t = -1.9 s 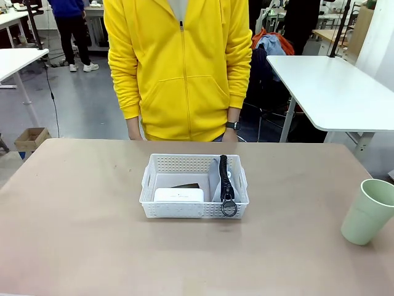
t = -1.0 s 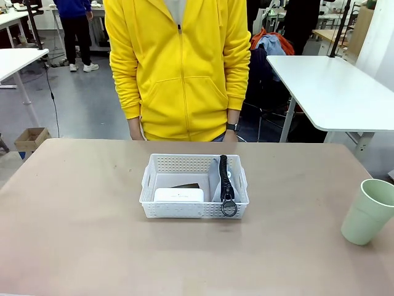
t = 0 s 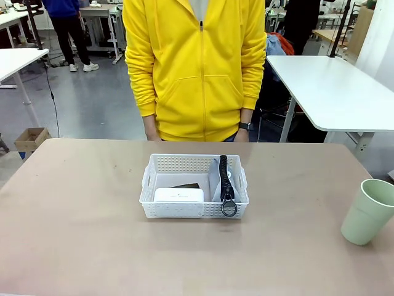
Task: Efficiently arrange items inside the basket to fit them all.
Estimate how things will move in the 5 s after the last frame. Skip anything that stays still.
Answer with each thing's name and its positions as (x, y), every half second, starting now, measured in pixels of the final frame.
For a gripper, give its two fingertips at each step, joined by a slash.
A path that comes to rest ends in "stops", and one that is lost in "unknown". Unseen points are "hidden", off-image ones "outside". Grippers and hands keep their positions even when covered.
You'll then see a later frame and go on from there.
pale green cup: (370, 211) (370, 211) (370, 211) (366, 207) (363, 205) (360, 200) (359, 198) (362, 195) (374, 186) hidden hidden
robot's right gripper: outside outside (377, 219)/(388, 245) (360, 215)/(367, 238) (351, 211)/(359, 232) (349, 197)/(353, 215) (346, 195)/(349, 205) (347, 195)/(350, 207) (388, 174)/(390, 177) outside outside

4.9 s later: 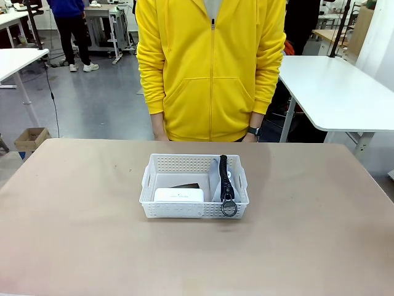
pale green cup: hidden (370, 128) (243, 123) (203, 143) (198, 150) (194, 151) (188, 154) (184, 158) (181, 163) (180, 170) (182, 175)
robot's right gripper: outside (359, 129)/(365, 144) (236, 116)/(241, 136) (199, 138)/(201, 158) (199, 147)/(199, 164) (198, 149)/(198, 166) (190, 149)/(187, 165) (188, 154)/(186, 168) (183, 160)/(181, 173) stops

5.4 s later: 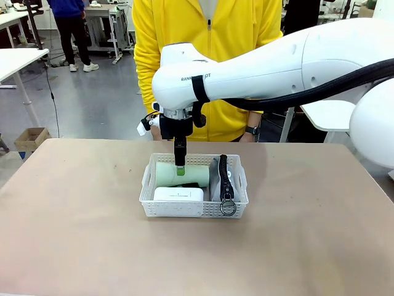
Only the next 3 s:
robot's right gripper: (183, 159)/(180, 173) (196, 137)/(193, 147) (243, 143)/(238, 131) (287, 170)/(287, 148) (287, 176)/(290, 156) (285, 183)/(288, 164) (286, 179)/(289, 160)

